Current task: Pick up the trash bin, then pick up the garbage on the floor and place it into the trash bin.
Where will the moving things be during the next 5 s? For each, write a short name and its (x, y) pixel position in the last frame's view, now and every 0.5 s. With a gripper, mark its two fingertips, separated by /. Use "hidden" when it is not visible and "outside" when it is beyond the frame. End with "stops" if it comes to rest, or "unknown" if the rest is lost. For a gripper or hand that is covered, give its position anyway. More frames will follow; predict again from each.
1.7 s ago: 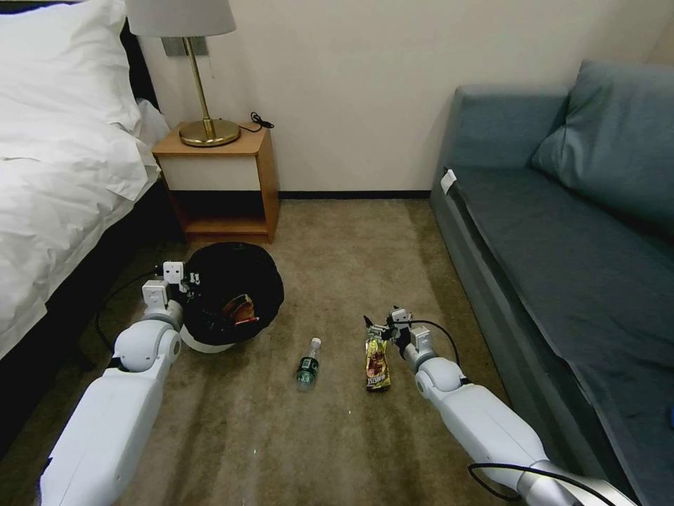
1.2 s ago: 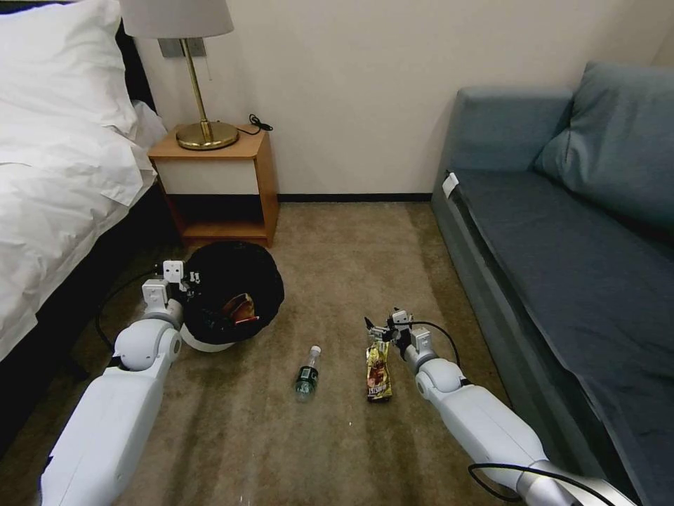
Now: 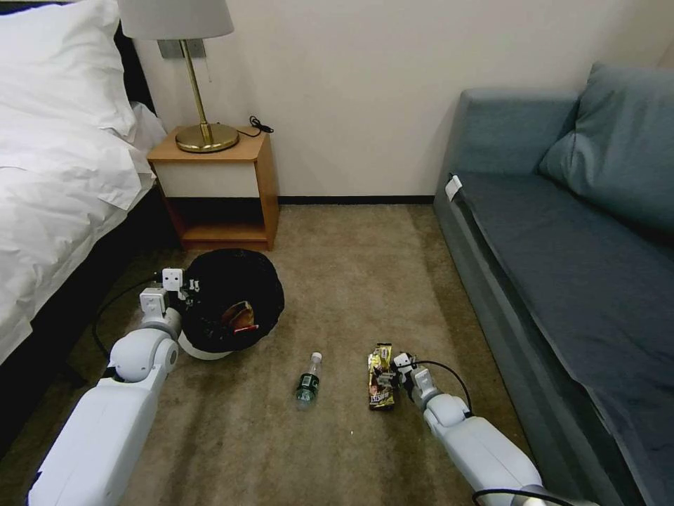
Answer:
white trash bin with black liner: (231, 304) (230, 304) (229, 304) (229, 304) (230, 302) (233, 300) (238, 300) (242, 300) stops
yellow snack wrapper: (380, 376) (379, 377) (379, 377) (378, 377) (378, 374) (357, 336) (325, 309) (297, 300) (268, 291) (249, 299) (243, 308)
robot's left gripper: (193, 274)/(196, 274) (195, 271)/(197, 271) (196, 268)/(198, 268) (191, 272)/(193, 273) (191, 271)/(194, 271) (194, 271)/(196, 271) (199, 273)/(201, 273) (209, 276)/(211, 276) (208, 279)/(211, 278) (210, 272)/(213, 272) (207, 270)/(209, 270)
robot's right gripper: (402, 353)/(375, 368) (399, 360)/(372, 375) (393, 370)/(367, 385) (382, 374)/(369, 382) (378, 381)/(378, 381) (355, 327)/(355, 327) (317, 303)/(316, 303) (281, 286)/(281, 286) (255, 287)/(254, 288) (264, 283)/(244, 294) (299, 283)/(266, 299)

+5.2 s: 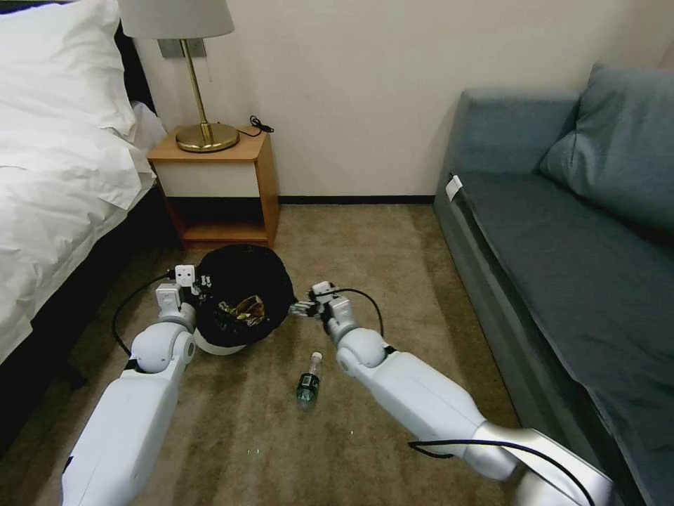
white trash bin with black liner: (242, 298) (240, 298) (239, 298) (238, 298) (241, 297) (247, 297) (246, 299) (242, 301) (238, 303) (236, 306) (232, 308)
yellow snack wrapper: (243, 310) (241, 310) (238, 310) (237, 309) (240, 309) (246, 309) (245, 311) (242, 313) (237, 315) (236, 318) (231, 320)
plastic bottle with green label: (309, 382) (307, 381) (306, 381) (303, 380) (301, 379) (302, 379) (293, 377) (280, 373) (271, 371) stops
robot's left gripper: (204, 270)/(207, 270) (203, 266)/(206, 266) (195, 271)/(198, 271) (201, 272)/(203, 272) (199, 268)/(202, 268) (207, 268)/(209, 268) (207, 269)/(209, 269) (203, 273)/(206, 273) (201, 274)/(203, 274) (199, 279)/(202, 279) (194, 280)/(196, 280)
robot's right gripper: (323, 283)/(290, 296) (350, 314)/(318, 326) (349, 367)/(318, 381) (340, 377)/(309, 392) (333, 366)/(302, 381) (320, 365)/(289, 379) (309, 374)/(280, 389) (313, 383)/(284, 399) (302, 378)/(273, 396) (305, 372)/(277, 393) (300, 363)/(274, 388)

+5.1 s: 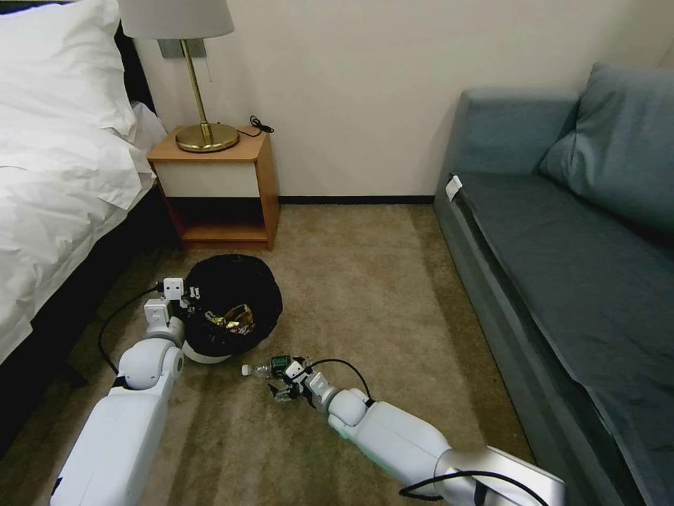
white trash bin with black liner: (231, 308) (223, 313) (219, 314) (217, 316) (216, 318) (211, 321) (206, 321) (200, 312) (204, 314) (200, 314) (197, 316)
yellow snack wrapper: (230, 320) (223, 326) (218, 327) (217, 329) (216, 331) (211, 334) (206, 334) (200, 325) (204, 327) (200, 327) (197, 329)
plastic bottle with green label: (273, 368) (274, 367) (275, 366) (275, 364) (275, 363) (275, 363) (275, 363) (275, 363) (274, 368) (270, 391) (270, 390)
robot's left gripper: (193, 280)/(195, 280) (185, 287)/(188, 287) (180, 287)/(183, 287) (176, 291)/(179, 291) (176, 293)/(178, 292) (168, 296)/(171, 295) (165, 298)/(168, 298) (156, 289)/(159, 289) (162, 288)/(164, 288) (157, 289)/(160, 289) (148, 290)/(151, 289)
robot's right gripper: (296, 360)/(271, 386) (285, 360)/(269, 392) (308, 351)/(293, 381) (299, 350)/(285, 381) (298, 350)/(283, 381) (298, 349)/(283, 379) (295, 347)/(279, 378) (289, 348)/(272, 379) (286, 347)/(270, 379) (278, 353)/(264, 387) (268, 364)/(257, 400)

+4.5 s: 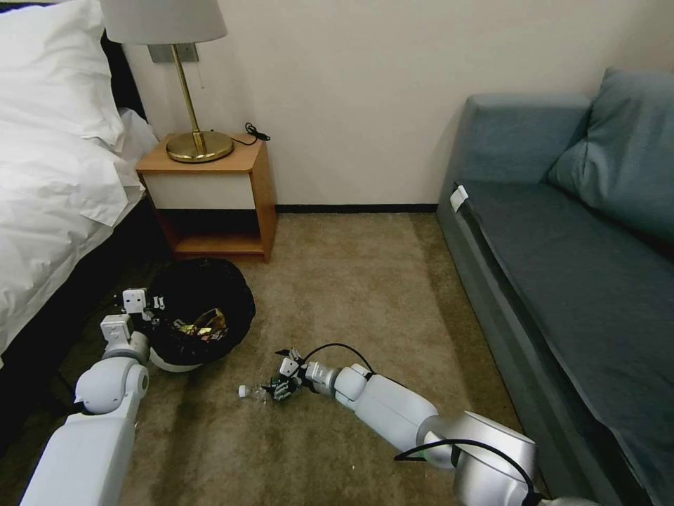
white trash bin with black liner: (200, 314) (197, 316) (193, 318) (189, 318) (182, 314) (183, 315) (183, 315) (181, 316) (174, 319) stops
yellow snack wrapper: (200, 327) (197, 329) (193, 331) (189, 331) (182, 327) (183, 328) (183, 328) (181, 329) (176, 332) stops
plastic bottle with green label: (270, 391) (270, 390) (270, 390) (271, 389) (271, 389) (270, 391) (269, 401) (266, 413) stops
robot's left gripper: (157, 289)/(160, 289) (148, 290)/(151, 289) (146, 291)/(149, 291) (142, 295)/(145, 295) (135, 288)/(138, 288) (136, 290)/(139, 290) (136, 290)/(139, 290) (133, 292)/(137, 291) (126, 294)/(129, 294) (126, 296)/(129, 296) (126, 300)/(129, 300)
robot's right gripper: (278, 353)/(264, 387) (268, 364)/(257, 400) (270, 373)/(261, 410) (272, 373)/(263, 409) (269, 374)/(259, 410) (268, 374)/(258, 411) (266, 376)/(257, 413) (263, 383)/(255, 422) (265, 395)/(259, 435) (276, 396)/(270, 431) (274, 407)/(271, 423)

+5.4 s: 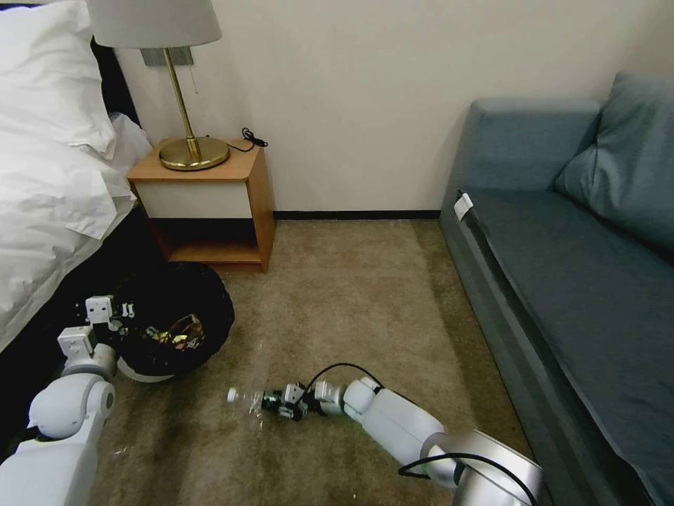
white trash bin with black liner: (173, 322) (182, 301) (189, 291) (193, 295) (190, 295) (187, 294) (187, 294) (198, 291) (206, 289) stops
yellow snack wrapper: (174, 334) (183, 314) (190, 305) (194, 310) (191, 310) (189, 309) (189, 310) (199, 306) (210, 301) (218, 292) (223, 287)
plastic bottle with green label: (263, 401) (267, 346) (283, 300) (289, 254) (239, 223) (209, 232) (208, 259) (204, 268) (205, 286) (208, 296) (214, 298)
robot's left gripper: (126, 296)/(129, 296) (132, 280)/(135, 280) (143, 272)/(146, 272) (146, 270)/(149, 270) (138, 271)/(140, 271) (127, 268)/(130, 268) (133, 271)/(136, 271) (151, 268)/(153, 268) (158, 266)/(160, 266) stops
robot's right gripper: (269, 401)/(267, 410) (259, 348)/(256, 357) (283, 296)/(279, 303) (308, 260)/(303, 267) (227, 214)/(219, 220) (226, 253)/(218, 258) (218, 268)/(210, 273) (209, 273)/(201, 278) (219, 271)/(194, 287) (239, 236)/(202, 253) (280, 206)/(242, 208)

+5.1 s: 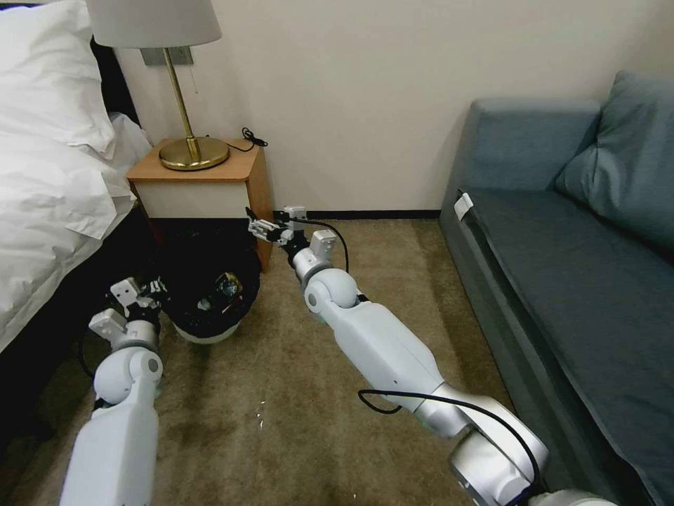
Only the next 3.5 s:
white trash bin with black liner: (207, 286) (202, 300) (203, 307) (201, 314) (198, 319) stops
yellow snack wrapper: (224, 287) (229, 299) (227, 306) (225, 311) (221, 313) stops
plastic bottle with green label: (215, 298) (222, 307) (218, 319) (215, 325) hidden hidden hidden hidden
robot's left gripper: (156, 275)/(158, 274) (159, 298)/(161, 297) (161, 306)/(163, 305) (158, 311)/(161, 308) (145, 319)/(162, 301) (123, 324)/(153, 297) (87, 298)/(131, 277) (109, 271)/(157, 260)
robot's right gripper: (286, 208)/(249, 209) (297, 220)/(260, 220) (296, 225)/(260, 226) (295, 229)/(259, 230) (295, 230)/(258, 232) (295, 230)/(259, 232) (316, 237)/(279, 238) (362, 247)/(326, 246)

